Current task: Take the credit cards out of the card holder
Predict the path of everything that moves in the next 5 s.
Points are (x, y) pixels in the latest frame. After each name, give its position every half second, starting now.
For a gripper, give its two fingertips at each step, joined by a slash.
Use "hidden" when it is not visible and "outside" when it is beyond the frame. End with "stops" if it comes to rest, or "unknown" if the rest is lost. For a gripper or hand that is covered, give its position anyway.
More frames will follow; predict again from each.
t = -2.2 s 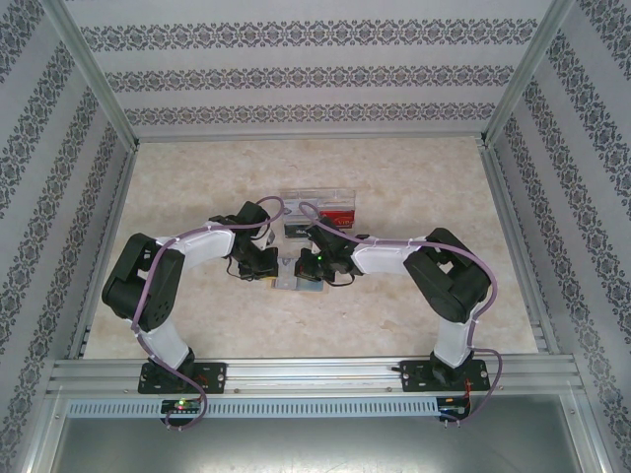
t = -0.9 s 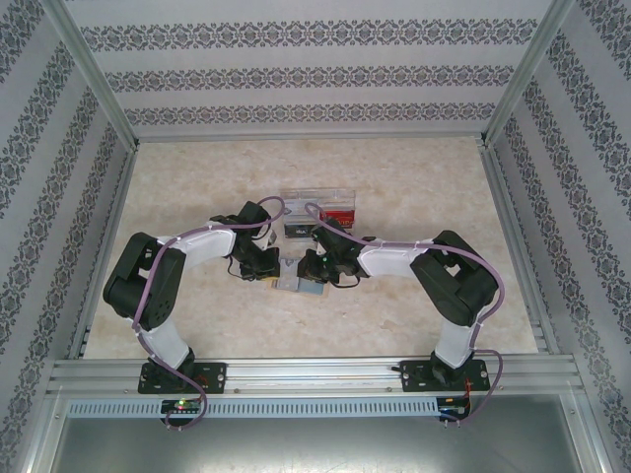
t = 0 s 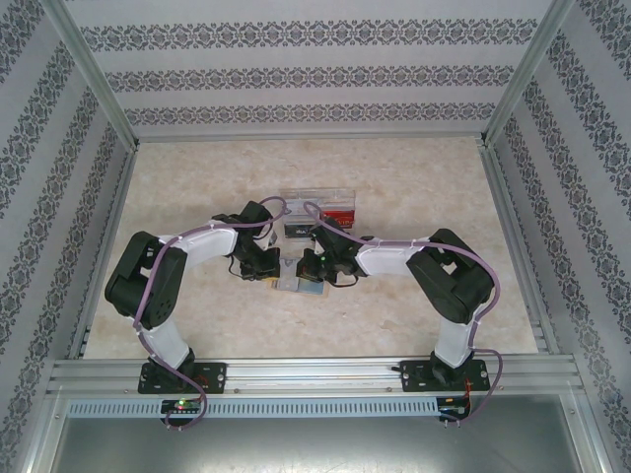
white credit card: (288, 274) (294, 275) (294, 275) (303, 274) (321, 260) hidden hidden (294, 214) hidden hidden (300, 210)
robot's left gripper: (282, 278)/(283, 277) (282, 278)/(283, 278) (282, 278)/(283, 278) (282, 278)/(283, 278) (281, 276)/(282, 276) (265, 248)/(283, 242) (226, 247)/(256, 234) (216, 253)/(247, 239) stops
robot's right gripper: (297, 273)/(298, 273) (304, 272)/(304, 273) (301, 271)/(302, 271) (311, 272)/(312, 272) (328, 265)/(329, 265) (332, 225)/(332, 225) (310, 209)/(310, 208) (304, 204)/(304, 203) stops

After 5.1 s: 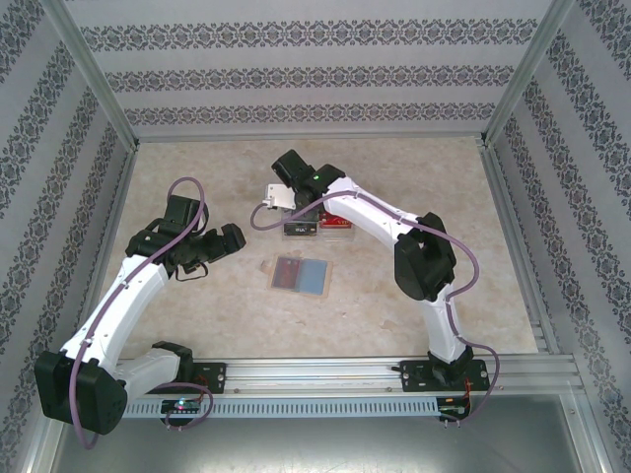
robot's left gripper: (214, 256)/(244, 241) (214, 256)/(244, 241) (214, 257)/(244, 242) (214, 257)/(244, 242) (215, 258)/(245, 242) (215, 258)/(245, 243) (215, 258)/(245, 243) (226, 257)/(255, 241) (258, 260)/(278, 250) (276, 267)/(295, 260) (277, 264)/(295, 258)
robot's right gripper: (303, 201)/(303, 201) (302, 205)/(302, 203) (303, 200)/(305, 191) (305, 193)/(309, 179) (303, 207)/(310, 187) (306, 205)/(314, 185) (306, 196)/(316, 177) (322, 187)/(338, 172) (327, 243)/(337, 240) (328, 272)/(335, 273) (323, 271)/(328, 271)

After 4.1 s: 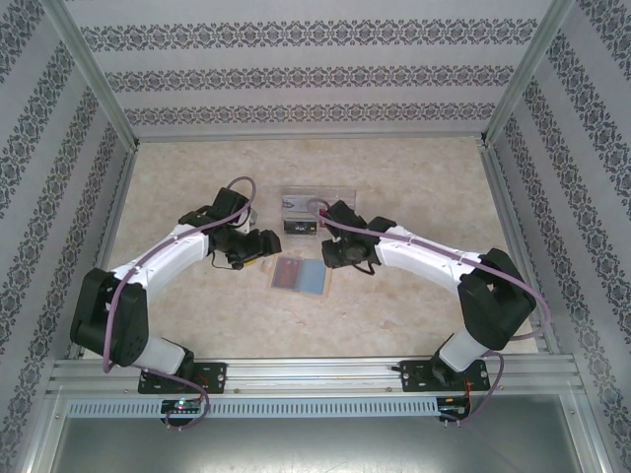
robot's left gripper: (263, 260)/(283, 251) (276, 266)/(296, 260) (277, 264)/(295, 259) (277, 274)/(293, 269) (275, 280)/(291, 275) (279, 280)/(294, 275) (282, 281)/(303, 274) (284, 281)/(306, 274) (278, 270)/(307, 264) (278, 273)/(306, 267) (279, 278)/(306, 272)
robot's right gripper: (328, 255)/(338, 253) (327, 273)/(333, 273) (322, 270)/(327, 270) (316, 273)/(324, 274) stops

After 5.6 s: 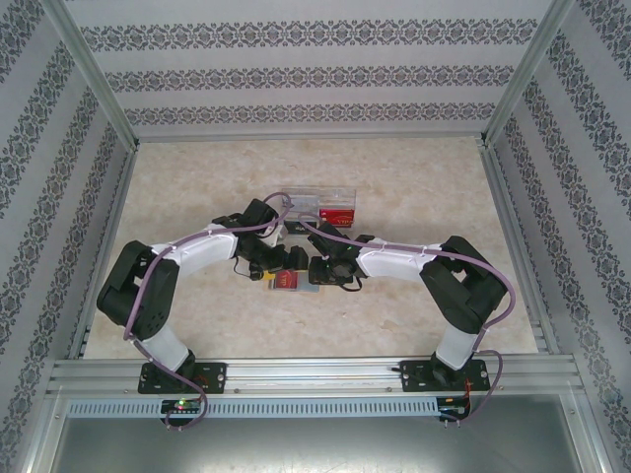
robot's left gripper: (283, 277)/(310, 270) (278, 273)/(306, 266) (276, 273)/(286, 270) (277, 279)/(282, 277) stops
robot's right gripper: (314, 276)/(324, 276) (330, 270)/(343, 271) (310, 264)/(317, 265) (297, 269)/(302, 270) (294, 272)/(298, 273) (292, 271)/(298, 273) (292, 271)/(297, 273) (291, 272)/(295, 273) (297, 274)/(298, 274) (300, 273)/(302, 274) (294, 271)/(296, 272)

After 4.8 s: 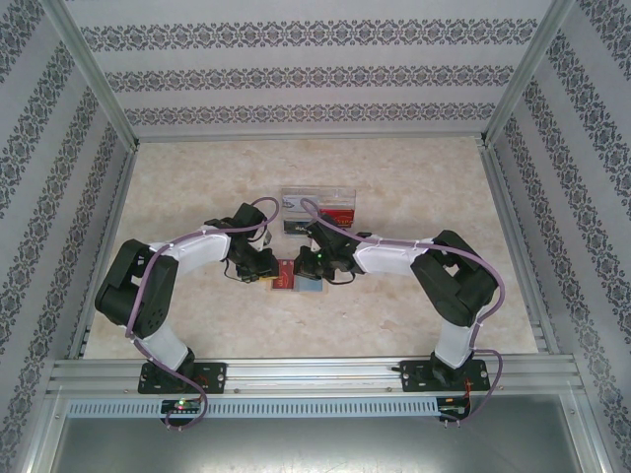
red credit card: (283, 274) (284, 274) (284, 274) (284, 274) (287, 273) (288, 273) (293, 272) (303, 268) (313, 265) (319, 235) (331, 221)
robot's left gripper: (277, 277)/(282, 276) (279, 278)/(281, 278) (280, 278)/(282, 278) (280, 278)/(282, 278) (279, 279)/(281, 278) (279, 279)/(282, 278) (280, 279)/(281, 278) (280, 279)/(281, 279) (281, 278)/(281, 278) (278, 261)/(289, 257) (262, 252)/(292, 244)
robot's right gripper: (294, 270)/(296, 271) (294, 274)/(297, 275) (293, 273)/(296, 274) (292, 273)/(294, 274) (293, 273)/(294, 273) (299, 272)/(299, 272) (294, 270)/(299, 272) (299, 271)/(300, 272) (317, 266)/(317, 266) (325, 231)/(325, 231) (338, 212)/(339, 211)

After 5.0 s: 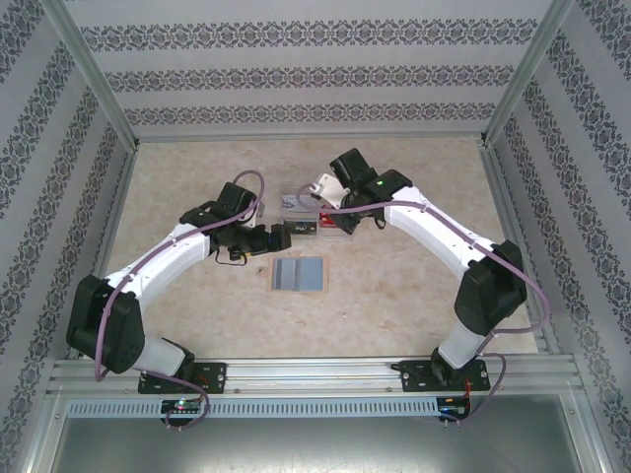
robot's left gripper: (262, 251)/(292, 244) (249, 245)/(280, 238) (246, 245)/(277, 237) (247, 246)/(277, 238) (246, 248)/(277, 239) (244, 254)/(274, 245) (253, 263)/(280, 254) (270, 271)/(288, 265) (278, 278)/(294, 273) (278, 278)/(294, 273) (282, 278)/(299, 273)
robot's right gripper: (338, 212)/(339, 211) (338, 212)/(338, 212) (335, 213)/(335, 212) (335, 215)/(337, 205) (340, 201)/(341, 196) (340, 197)/(341, 197) (325, 258)/(325, 258) (321, 272)/(322, 272) stops

